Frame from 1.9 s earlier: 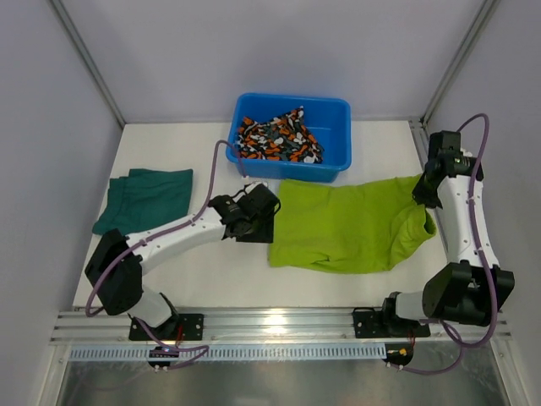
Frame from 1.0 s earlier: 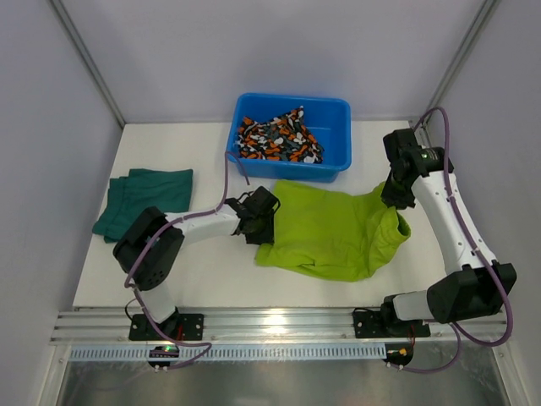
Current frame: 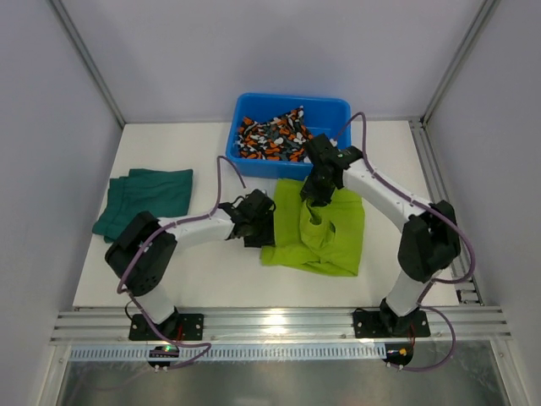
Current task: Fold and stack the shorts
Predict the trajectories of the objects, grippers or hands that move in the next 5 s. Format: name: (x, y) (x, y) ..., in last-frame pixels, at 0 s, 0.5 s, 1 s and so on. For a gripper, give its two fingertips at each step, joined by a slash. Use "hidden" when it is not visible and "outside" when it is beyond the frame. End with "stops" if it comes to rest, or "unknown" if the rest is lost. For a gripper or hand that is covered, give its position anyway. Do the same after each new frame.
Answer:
lime green shorts: (319, 228) (313, 228) (310, 228) (310, 228) (308, 229) (308, 229) (307, 236) (309, 241) stops
robot's left gripper: (261, 245)/(274, 244) (248, 227)/(262, 224) (257, 251)/(266, 250) (273, 224)/(282, 221) (259, 254)/(267, 251) (256, 225)/(268, 221) (254, 205)/(266, 202) (253, 223)/(273, 222) (256, 221)/(276, 222) (260, 218)/(278, 220) (261, 218)/(276, 221)
robot's right gripper: (304, 201)/(312, 205) (289, 195)/(305, 199) (306, 245)/(321, 245) (296, 207)/(310, 206) (280, 205)/(291, 205) (283, 190)/(295, 190) (289, 253)/(300, 252) (293, 246)/(306, 244) (288, 260)/(300, 258) (282, 259)/(293, 257) (283, 255)/(293, 253)

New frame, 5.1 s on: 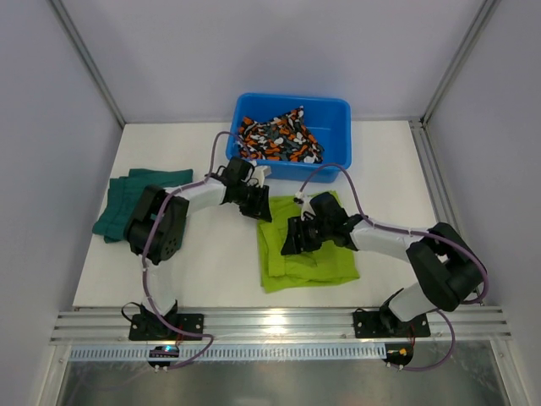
lime green shorts: (305, 241) (301, 236) (295, 231) (284, 227) (253, 221) (213, 208) (173, 195) (145, 190) (140, 200) stops
robot's left gripper: (266, 220)/(271, 221) (262, 215)/(262, 215) (258, 209)/(258, 209) (253, 205)/(253, 205) (229, 191)/(230, 191) (195, 167)/(196, 167) (153, 149)/(153, 149) (116, 156)/(117, 156) (110, 168)/(127, 168) (128, 169)/(138, 167) (133, 211)/(143, 208)
robot's right gripper: (282, 252)/(293, 250) (312, 221)/(332, 222) (333, 255)/(349, 261) (329, 259)/(329, 259) (294, 259)/(294, 259) (253, 236)/(253, 236) (199, 218)/(199, 218) (172, 217)/(172, 217) (180, 238)/(185, 238) (187, 238)/(193, 238) (226, 215)/(233, 214)

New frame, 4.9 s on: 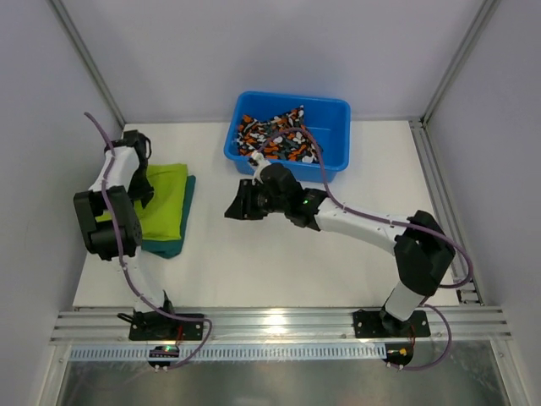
orange camouflage shorts: (278, 139) (278, 139) (278, 139) (278, 139) (274, 135) (285, 98) (290, 96) (271, 218) (263, 267) stops
robot's left gripper: (133, 211)/(143, 208) (194, 196)/(222, 188) (208, 203)/(236, 197) (217, 195)/(244, 190) (226, 194)/(251, 188) (229, 197)/(253, 191) (228, 175)/(252, 170) (233, 224)/(258, 221) (219, 255)/(245, 252) (227, 228)/(254, 225) (239, 233)/(264, 231)
robot's right gripper: (227, 215)/(233, 214) (286, 124)/(306, 128) (287, 131)/(309, 129) (294, 143)/(313, 143) (297, 142)/(297, 142) (297, 90)/(297, 90) (315, 97)/(315, 97) (312, 235)/(324, 234) (273, 263)/(285, 257) (309, 194)/(309, 194) (319, 175)/(319, 175)

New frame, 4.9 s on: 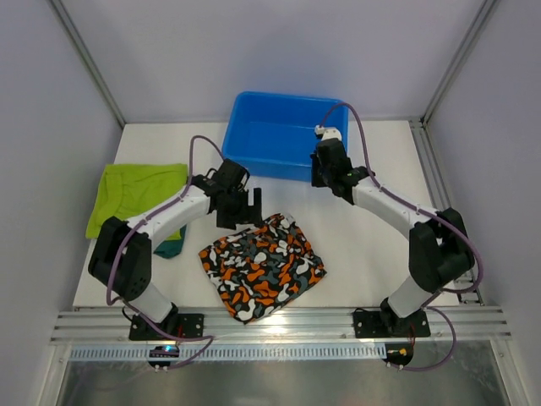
orange camouflage shorts: (263, 267) (263, 267) (263, 267) (263, 267) (271, 233) (288, 179) (294, 240) (295, 245) (295, 235) (300, 204) (349, 222)
robot's left gripper: (237, 228)/(262, 226) (265, 230)/(284, 227) (295, 185)/(299, 184) (215, 199)/(234, 194) (211, 210)/(231, 205) (230, 198)/(249, 193) (245, 220)/(265, 218) (280, 207)/(302, 210) (296, 216)/(297, 216) (252, 142)/(252, 142) (217, 176)/(222, 177)
robot's right gripper: (316, 176)/(316, 176) (316, 162)/(320, 162) (289, 213)/(298, 207) (259, 253)/(267, 244) (271, 232)/(271, 232) (344, 160)/(344, 160) (340, 264)/(340, 264) (339, 261)/(339, 261) (339, 255)/(339, 255) (378, 182)/(378, 182) (462, 168)/(462, 168)

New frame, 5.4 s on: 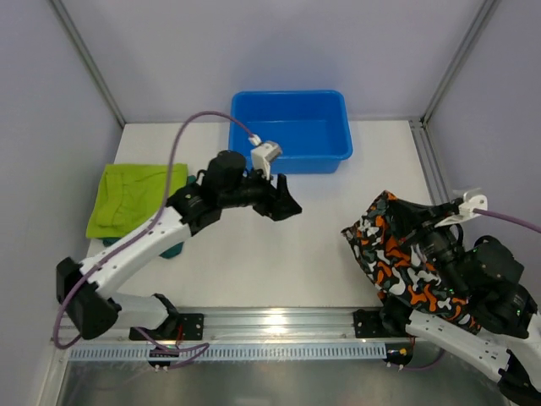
orange camouflage shorts: (407, 267) (397, 264) (384, 263) (380, 262) (377, 260) (346, 241) (316, 222) (323, 231) (316, 242) (299, 251) (308, 250)
robot's left gripper: (286, 201)/(301, 210) (315, 226)/(324, 238) (310, 241)/(315, 257) (310, 238)/(310, 259) (314, 248)/(311, 272) (313, 258)/(313, 260) (264, 185)/(265, 185) (236, 203)/(237, 203) (238, 169)/(238, 169) (253, 187)/(253, 187) (255, 180)/(268, 184)
robot's right gripper: (390, 196)/(390, 196) (365, 200)/(365, 200) (373, 210)/(373, 210) (376, 210)/(376, 210) (374, 210)/(374, 210) (367, 205)/(367, 205) (358, 158)/(358, 158) (423, 188)/(423, 188) (368, 162)/(368, 162) (348, 194)/(348, 194) (372, 195)/(372, 195)

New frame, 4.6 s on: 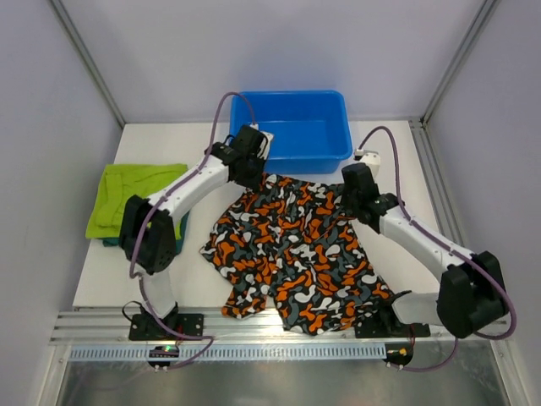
orange camouflage shorts: (296, 252) (310, 250) (325, 248) (325, 248) (320, 245) (313, 247) (307, 248) (305, 249) stops
robot's left gripper: (256, 187)/(256, 188) (253, 177)/(267, 181) (224, 230)/(241, 234) (245, 231)/(249, 232) (243, 195)/(243, 195) (230, 208)/(232, 209) (219, 204)/(236, 208) (212, 237)/(229, 239) (220, 196)/(237, 196) (274, 267)/(293, 277) (297, 312)/(312, 320)
robot's right gripper: (350, 196)/(350, 196) (378, 198)/(378, 198) (397, 215)/(402, 220) (389, 189)/(401, 196) (348, 194)/(360, 198) (346, 198)/(358, 202) (344, 200)/(356, 204) (312, 200)/(324, 202) (309, 195)/(320, 198) (334, 166)/(347, 170) (352, 199)/(366, 203)

